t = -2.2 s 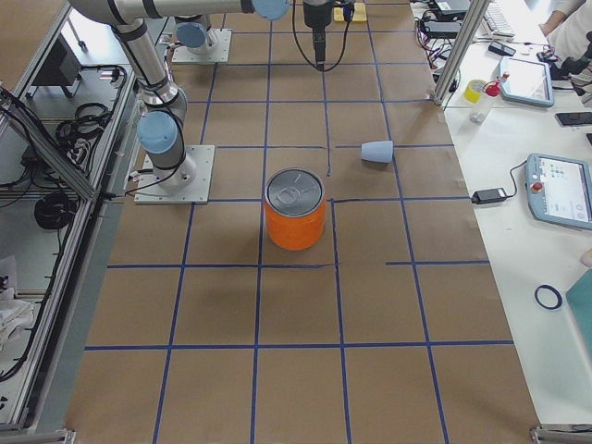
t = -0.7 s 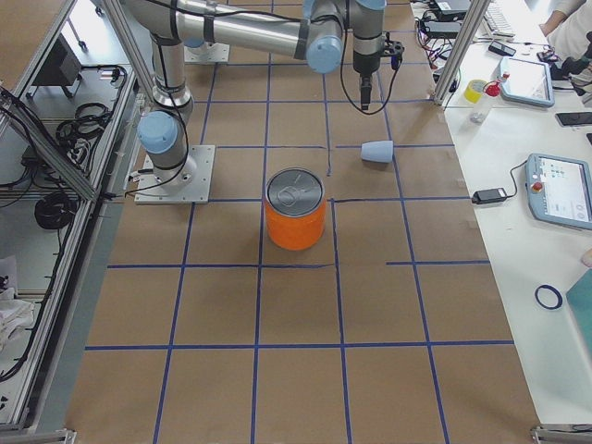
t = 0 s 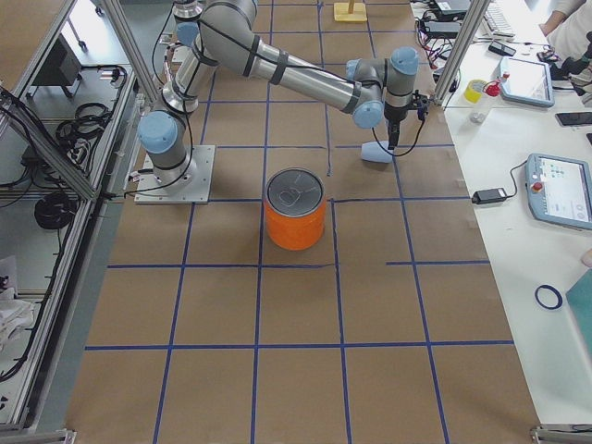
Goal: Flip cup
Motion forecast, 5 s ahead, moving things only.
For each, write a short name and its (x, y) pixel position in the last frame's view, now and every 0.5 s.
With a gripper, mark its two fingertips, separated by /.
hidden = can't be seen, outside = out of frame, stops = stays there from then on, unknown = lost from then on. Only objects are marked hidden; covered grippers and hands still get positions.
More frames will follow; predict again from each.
light blue cup: (376, 152) (376, 152) (376, 152) (376, 152) (374, 142) (371, 131) (361, 114) (345, 89) (339, 84) (337, 84) (333, 83)
robot's right gripper: (391, 131)/(391, 149) (386, 141)/(385, 159) (386, 149)/(385, 166) (385, 152)/(385, 166) (383, 154)/(382, 161) (380, 149)/(380, 155) (370, 110)/(371, 116) (351, 88)/(354, 93) (340, 83)/(345, 86) (334, 83)/(341, 85) (333, 84)/(339, 83)

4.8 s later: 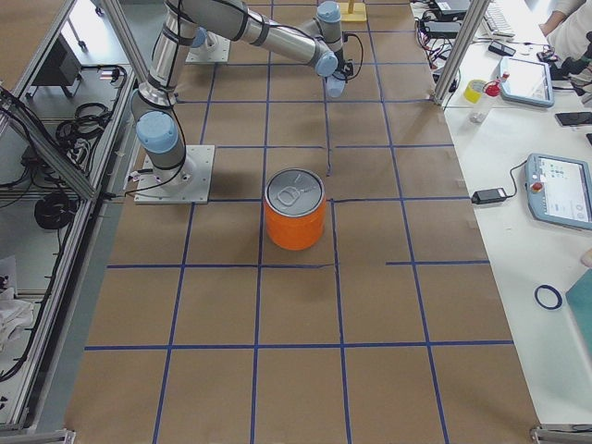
robot's right gripper: (334, 85)/(341, 85) (327, 81)/(333, 80) (325, 83)/(332, 82) (326, 86)/(333, 85) (325, 84)/(331, 84) (324, 84)/(330, 84) (323, 85)/(330, 84) (323, 85)/(330, 85) stops

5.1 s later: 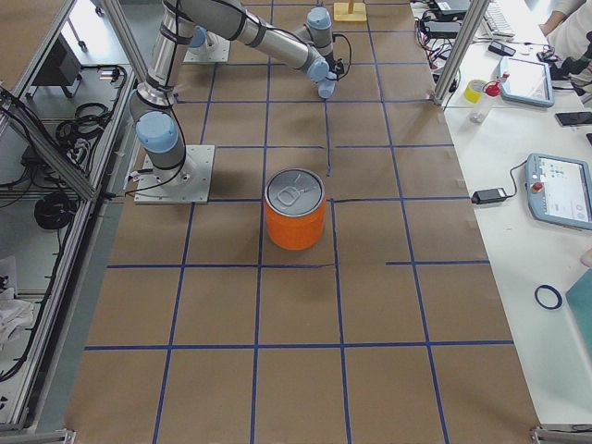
light blue cup: (327, 85) (327, 84) (327, 83) (327, 83) (327, 83) (327, 83) (327, 83) (327, 82) (328, 79) (329, 75) (344, 54)
robot's left gripper: outside outside outside outside (334, 26)/(336, 33) (337, 56)/(340, 57) (337, 67)/(340, 67) (332, 72)/(335, 72) (333, 76)/(334, 76) (337, 71)/(337, 71) (351, 49)/(352, 49)
robot's right gripper: (319, 83)/(336, 82) (321, 75)/(339, 75) (324, 67)/(344, 72) (325, 64)/(344, 75) (321, 64)/(333, 79) (317, 61)/(322, 78) (313, 53)/(316, 71) (312, 55)/(315, 73) stops

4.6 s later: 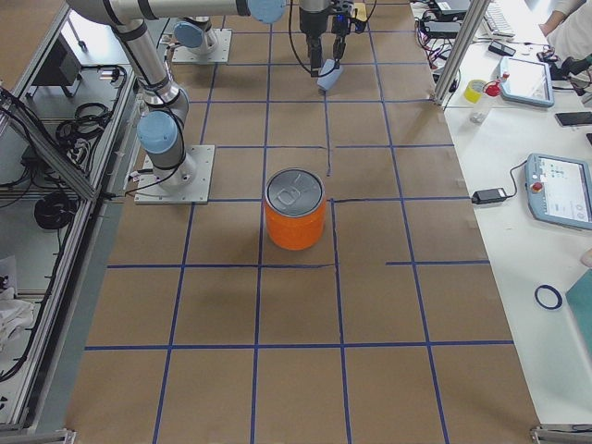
light blue cup: (329, 75) (346, 51) (357, 34) (359, 32) (360, 30) (358, 32) (356, 34) stops
robot's left gripper: (338, 69)/(338, 69) (354, 45)/(354, 45) (363, 29)/(363, 30) (367, 26)/(367, 27) (364, 30)/(364, 31) (361, 32)/(361, 33) (361, 33)/(361, 34) (362, 24)/(361, 35) (354, 7)/(352, 19) outside outside

